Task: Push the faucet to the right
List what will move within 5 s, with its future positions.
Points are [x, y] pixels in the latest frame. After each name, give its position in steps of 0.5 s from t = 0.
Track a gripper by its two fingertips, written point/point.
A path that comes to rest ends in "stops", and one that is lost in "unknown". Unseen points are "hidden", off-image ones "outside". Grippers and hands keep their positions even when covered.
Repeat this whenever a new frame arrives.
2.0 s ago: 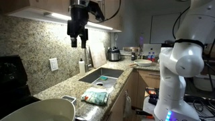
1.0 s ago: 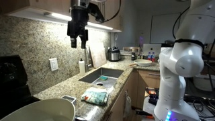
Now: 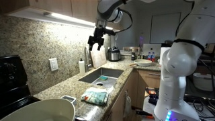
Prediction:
gripper: [98, 51]/[91, 51] [102, 50]/[95, 51] [101, 49]/[94, 51] [101, 46]/[95, 47] [104, 47]/[97, 48] [105, 53]/[98, 53] [104, 56]/[98, 56] [96, 55]/[90, 56] [89, 49]/[83, 51] [93, 52]/[87, 54] [94, 51]/[88, 53]

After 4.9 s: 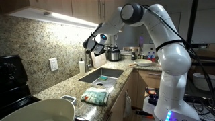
gripper: [93, 51]/[87, 54] [96, 49]/[90, 51] [100, 50]/[93, 52] [102, 49]/[96, 52] [103, 49]/[97, 51] [103, 49]/[97, 51] [103, 50]/[97, 51] [103, 49]/[97, 51] [105, 48]/[99, 50] [108, 46]/[103, 48] [105, 48]/[99, 50]

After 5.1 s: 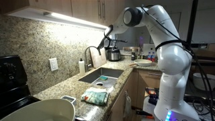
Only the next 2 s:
gripper: [105, 49]/[99, 50] [108, 48]/[103, 50] [105, 53]/[100, 54] [108, 55]/[103, 57] [108, 54]/[103, 56]

